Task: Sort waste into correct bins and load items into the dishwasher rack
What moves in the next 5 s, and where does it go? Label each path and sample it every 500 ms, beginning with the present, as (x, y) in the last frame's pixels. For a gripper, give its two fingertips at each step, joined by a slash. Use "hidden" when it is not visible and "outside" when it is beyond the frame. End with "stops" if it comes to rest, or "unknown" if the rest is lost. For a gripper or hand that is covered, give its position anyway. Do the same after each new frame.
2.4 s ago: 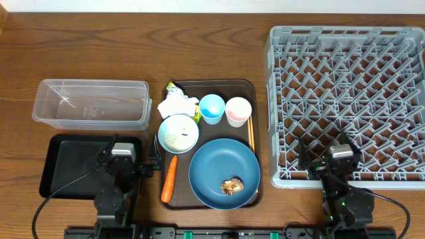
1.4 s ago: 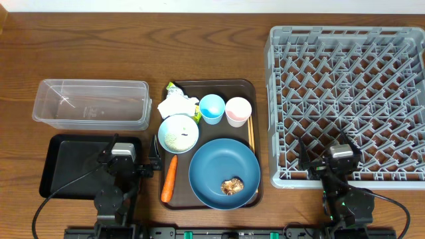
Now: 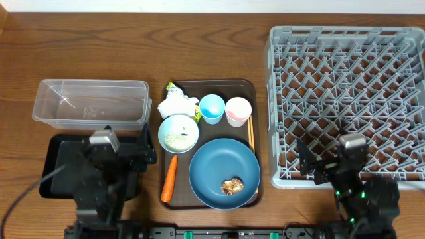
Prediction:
light blue cup: (212, 109) (212, 109) (212, 109) (212, 109) (212, 109) (211, 108) (211, 110) (198, 86) (210, 77) (216, 82) (218, 84)
robot's left gripper: (111, 126)/(147, 124) (131, 108)/(165, 105) (160, 103)/(192, 101) (177, 92)/(207, 92) (194, 106)/(209, 107) (198, 104)/(201, 104) (201, 108)/(201, 108) (184, 83)/(185, 83) (199, 73)/(199, 73) (209, 79)/(209, 79) (211, 82)/(211, 82)
robot's right gripper: (299, 140)/(335, 131) (290, 113)/(323, 105) (291, 112)/(324, 110) (292, 116)/(324, 120) (292, 116)/(324, 120) (292, 116)/(324, 119) (292, 113)/(324, 117) (287, 112)/(317, 115) (272, 101)/(288, 83) (247, 109)/(257, 84) (226, 101)/(236, 71)

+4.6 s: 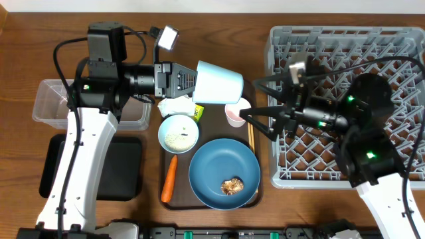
light blue cup: (217, 83) (218, 84) (219, 85) (217, 85) (222, 86) (280, 92) (370, 99) (408, 124) (403, 132) (409, 133) (409, 133)
robot's left gripper: (209, 80)/(209, 80) (211, 82)/(211, 82) (211, 82)/(211, 82) (211, 82)/(211, 83) (207, 77)/(207, 80) (193, 70)/(194, 72) stops
robot's right gripper: (241, 110)/(251, 84) (224, 101)/(233, 71) (219, 101)/(225, 79) (220, 99)/(225, 81) (221, 103)/(226, 87) (273, 96)/(289, 91) (374, 102)/(392, 112) (406, 122)/(419, 138) (393, 132)/(403, 148) (402, 131)/(412, 147) (405, 129)/(415, 147)

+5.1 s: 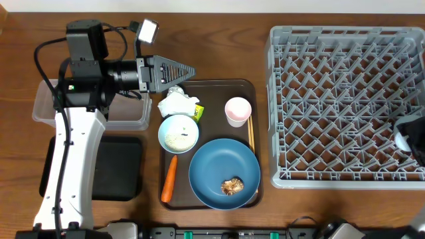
light blue cup: (408, 133) (391, 141) (387, 146) stops
robot's left gripper: (193, 70)/(194, 72) (193, 70)/(194, 72) (193, 70)/(194, 72) (193, 71)/(194, 72) (193, 71)/(194, 72) (193, 71)/(194, 72) (193, 71)/(194, 72) (193, 70)/(194, 71) (201, 89)/(216, 91) (209, 98)/(229, 103) (220, 106)/(228, 108)
robot's right gripper: (402, 129)/(412, 147) (387, 134)/(397, 154) (405, 106)/(414, 132) (389, 121)/(389, 121) (394, 146)/(394, 146) (393, 152)/(393, 152) (396, 149)/(396, 149) (410, 116)/(410, 116) (392, 120)/(402, 132) (382, 118)/(400, 140) (380, 120)/(399, 142)

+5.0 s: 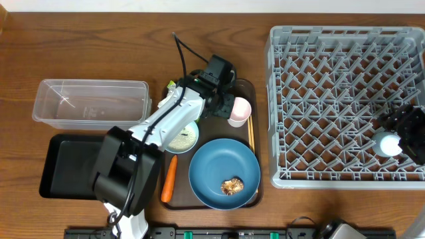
pink cup: (238, 112) (232, 102) (230, 84) (232, 80) (233, 76) (233, 70) (233, 67) (231, 69) (242, 73) (316, 81) (382, 98)
robot's left gripper: (218, 105)/(231, 109) (224, 101)/(225, 102) (214, 76)/(215, 76) (222, 84)/(222, 85) (224, 64)/(224, 64) (224, 64)/(224, 64) (224, 64)/(224, 64) (224, 65)/(224, 65) (222, 64)/(222, 64) (207, 56)/(207, 56) (207, 57)/(207, 56)
robot's right gripper: (380, 120)/(399, 142) (373, 113)/(390, 128) (336, 103)/(354, 101) (285, 98)/(298, 79) (243, 95)/(255, 77) (242, 87)/(256, 64) (230, 90)/(240, 66) (231, 88)/(238, 70) (237, 90)/(246, 75) (308, 89)/(324, 84) (380, 111)/(398, 123)

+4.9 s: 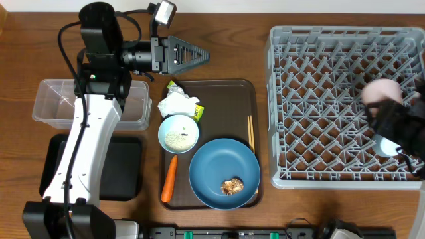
pink cup: (382, 98) hidden hidden (424, 137) (424, 143) (421, 147) (418, 149) (418, 149) hidden hidden hidden
robot's left gripper: (207, 57)/(207, 56) (207, 57)/(207, 56) (207, 57)/(207, 56) (207, 59)/(207, 58) (207, 59)/(207, 58) (207, 59)/(207, 58) (207, 55)/(207, 56) (195, 48)/(203, 44) (166, 95)/(186, 95) (165, 94)/(181, 95) (173, 101)/(183, 101)
robot's right gripper: (371, 109)/(390, 119) outside outside outside outside outside (406, 64)/(420, 83) (324, 84)/(352, 91) (284, 96)/(313, 97) (291, 99)/(324, 101) (292, 106)/(325, 109)

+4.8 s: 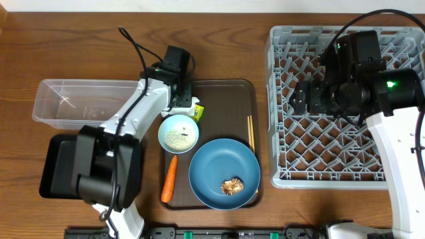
crumpled white napkin: (178, 106) (180, 100) (182, 94) (145, 93) (132, 103) (125, 113) (122, 114) stops
green and silver foil wrapper: (184, 104) (184, 105) (184, 106) (184, 106) (184, 106) (184, 106) (184, 106) (184, 106) (181, 105) (166, 106) (147, 106)
robot's left gripper: (170, 99)/(184, 99) (180, 104)/(180, 104) (176, 87)/(177, 87) (140, 87)/(141, 87) (100, 90)/(126, 83) (156, 80)/(177, 80) (171, 93)/(189, 91) (172, 92)/(186, 90) (180, 98)/(181, 98) (158, 82)/(159, 82) (102, 82)/(102, 81)
robot's right gripper: (292, 101)/(326, 104) (292, 111)/(325, 113) (292, 108)/(325, 111) (292, 109)/(326, 112) stops

